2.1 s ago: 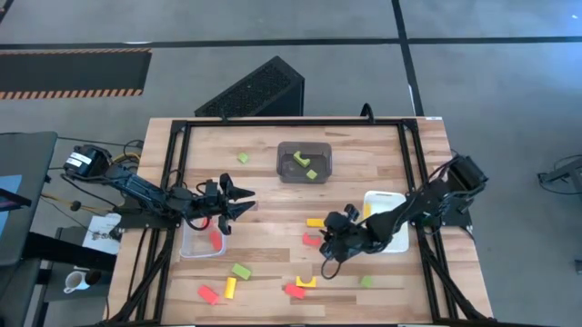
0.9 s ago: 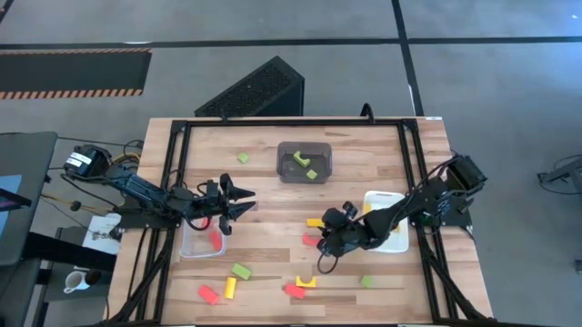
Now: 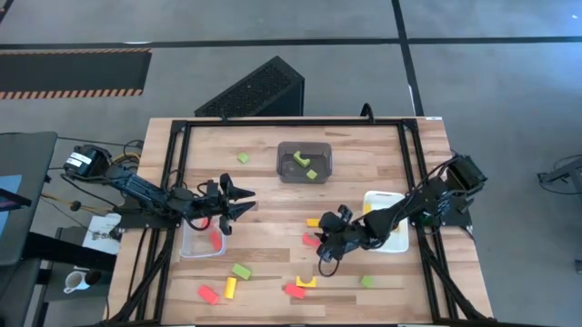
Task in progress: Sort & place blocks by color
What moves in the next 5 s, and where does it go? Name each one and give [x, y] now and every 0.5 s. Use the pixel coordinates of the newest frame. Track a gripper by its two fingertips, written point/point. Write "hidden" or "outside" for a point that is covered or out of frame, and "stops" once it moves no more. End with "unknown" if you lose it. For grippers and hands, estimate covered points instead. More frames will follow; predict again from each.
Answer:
green cube block: [366, 282] [366, 282] hidden hidden hidden hidden [333, 243] [325, 217] [318, 180] [315, 156] [315, 163]
robot's right gripper: [314, 234]/[318, 227] [331, 271]/[333, 263] [355, 301]/[358, 291] [364, 293]/[371, 277] [364, 290]/[370, 274] [364, 285]/[368, 276] [337, 272]/[339, 265] [315, 231]/[316, 224] [314, 163]/[318, 159] [311, 157]/[316, 153] [308, 157]/[316, 151]

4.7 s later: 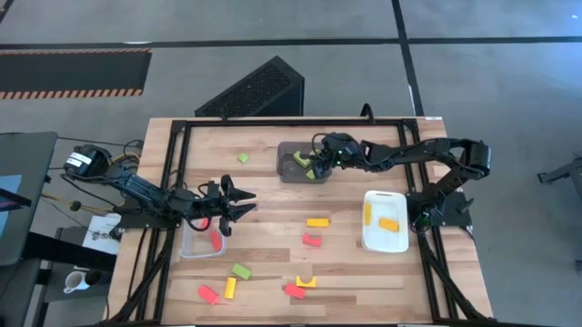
robot's left gripper: [256, 196]/[256, 204] [256, 196]/[256, 204] [256, 198]/[256, 206] [256, 200]/[256, 208] [260, 199]/[260, 207] [271, 206]/[271, 215] [287, 211]/[289, 229] [312, 228]/[311, 246] [309, 231]/[309, 248] [307, 233]/[307, 245] [304, 230]/[304, 236]
robot's right gripper: [309, 157]/[315, 153] [308, 158]/[317, 151] [310, 175]/[314, 164] [320, 214]/[322, 200] [329, 217]/[329, 201] [332, 220]/[331, 205] [357, 204]/[354, 189] stops

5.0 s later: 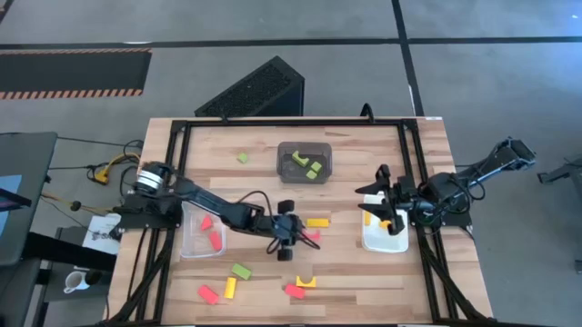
red notched block: [310, 236] [267, 223] [221, 217] [206, 222] [207, 225] [207, 231] [207, 231] [207, 231] [207, 231] hidden hidden
yellow rectangular block: [317, 223] [317, 223] [317, 223] [317, 223] [317, 223] [317, 223] [317, 223] [317, 223] [317, 223] [317, 218] [328, 212]
robot's left gripper: [304, 230]/[304, 236] [262, 218]/[263, 224] [216, 217]/[218, 222] [201, 223]/[204, 227] [199, 224]/[205, 232] [201, 223]/[210, 235] [237, 218]/[239, 233] [270, 239]/[269, 254] [280, 238]/[278, 251] stops
robot's right gripper: [359, 205]/[356, 191] [360, 207]/[357, 193] [360, 207]/[357, 192] [355, 207]/[353, 193] [355, 207]/[352, 193] [353, 204]/[351, 190] [334, 200]/[336, 188] [324, 209]/[326, 198] [315, 224]/[317, 208] [320, 229]/[322, 215] [324, 218]/[324, 213]

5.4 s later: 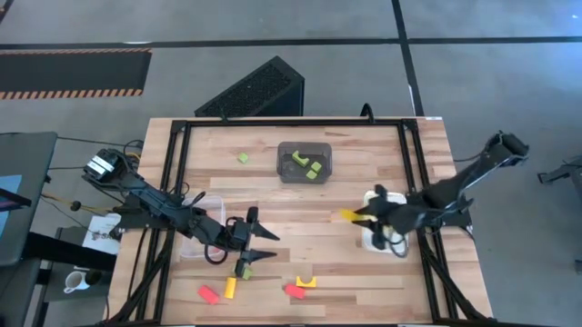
yellow rectangular block: [351, 215] [374, 219] [380, 234] stops
robot's left gripper: [280, 240]/[277, 253] [280, 237]/[278, 250] [280, 237]/[278, 251] [279, 232]/[279, 245] [278, 233]/[278, 246] [269, 239]/[269, 250] [247, 244]/[248, 256] [245, 261]/[243, 274] [247, 264]/[243, 278] [249, 259]/[245, 273] [266, 248]/[265, 253]
robot's right gripper: [353, 222]/[354, 214] [379, 228]/[381, 220] [382, 230]/[385, 219] [360, 223]/[362, 208] [333, 242]/[332, 228] [322, 258]/[320, 243] stops

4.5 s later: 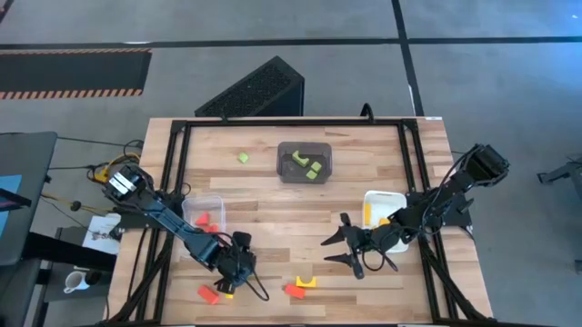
yellow arch block: [306, 282] [306, 282] [306, 282] [306, 282] [306, 282] [306, 282] [306, 282] [306, 282] [305, 282] [302, 271] [302, 271]
robot's left gripper: [249, 259]/[245, 273] [266, 248]/[265, 253] [302, 184]/[303, 189] [298, 160]/[301, 164] [296, 156]/[302, 165] [304, 163]/[308, 176] [287, 188]/[288, 197] [270, 198]/[271, 205] [252, 197]/[252, 203] stops
robot's right gripper: [323, 259]/[321, 245] [322, 256]/[320, 241] [328, 261]/[326, 245] [328, 259]/[325, 243] [327, 257]/[325, 241] [327, 254]/[326, 239] [321, 269]/[319, 255] [310, 285]/[306, 271] [313, 293]/[310, 279] [310, 281]/[309, 268] [312, 270]/[311, 265]

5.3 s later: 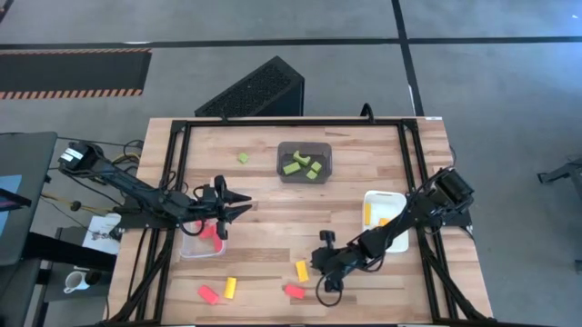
robot's right gripper: [311, 268]/[311, 263] [308, 271]/[307, 256] [305, 286]/[301, 261] [304, 286]/[299, 260] [303, 287]/[298, 261] [301, 286]/[297, 261] [300, 282]/[297, 256] [298, 278]/[296, 252] [292, 261]/[300, 238] [292, 263]/[307, 247] [293, 271]/[310, 256]

